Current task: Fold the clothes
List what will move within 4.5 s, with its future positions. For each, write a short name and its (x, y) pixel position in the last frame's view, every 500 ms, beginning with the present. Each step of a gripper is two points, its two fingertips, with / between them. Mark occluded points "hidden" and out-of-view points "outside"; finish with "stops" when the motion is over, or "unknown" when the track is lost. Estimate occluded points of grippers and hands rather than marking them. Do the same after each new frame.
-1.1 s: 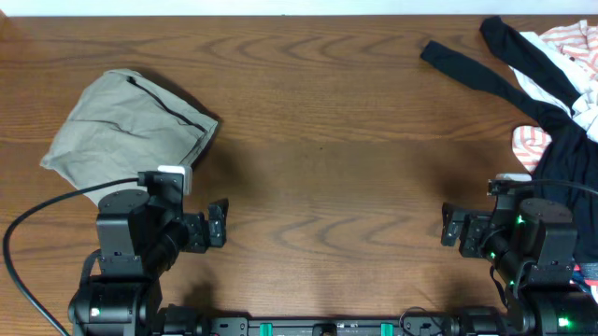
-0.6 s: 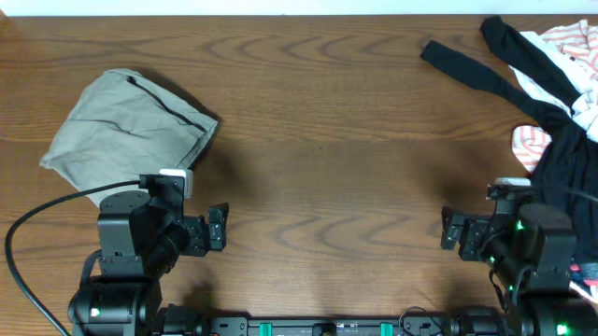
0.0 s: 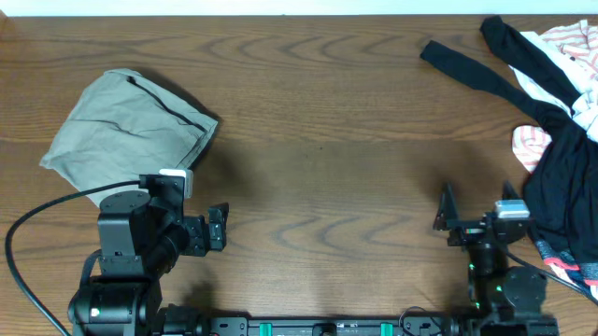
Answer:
robot's left gripper: (182, 199)/(230, 206) (182, 199)/(230, 206) (182, 199)/(230, 206) (177, 215)/(227, 223) (177, 193)/(226, 200) (173, 189)/(222, 195) stops
robot's right gripper: (444, 183)/(499, 181) (435, 188)/(487, 186) stops

